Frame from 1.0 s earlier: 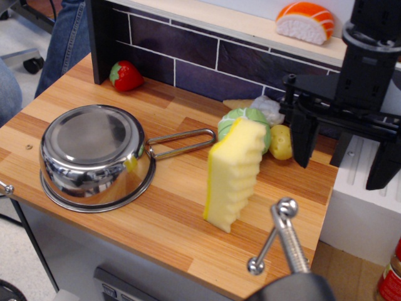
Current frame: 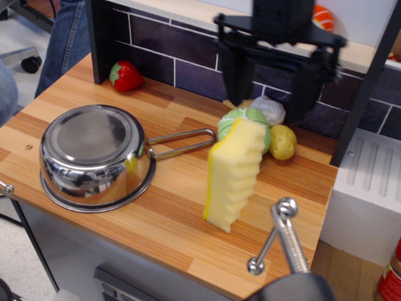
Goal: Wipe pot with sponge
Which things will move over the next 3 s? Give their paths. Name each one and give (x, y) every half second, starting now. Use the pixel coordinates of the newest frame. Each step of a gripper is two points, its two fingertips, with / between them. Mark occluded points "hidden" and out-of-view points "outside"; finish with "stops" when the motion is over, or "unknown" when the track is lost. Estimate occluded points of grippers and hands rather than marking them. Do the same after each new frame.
yellow sponge: (233, 174) (235, 174) (241, 179) (234, 178) (221, 145) (163, 106) (116, 103)
black robot gripper: (237, 103)/(294, 122) (222, 140)/(276, 157) (221, 151)/(274, 167) (215, 155)/(257, 170) (210, 115)/(234, 124) (146, 74)/(169, 81) (96, 73)/(117, 79)

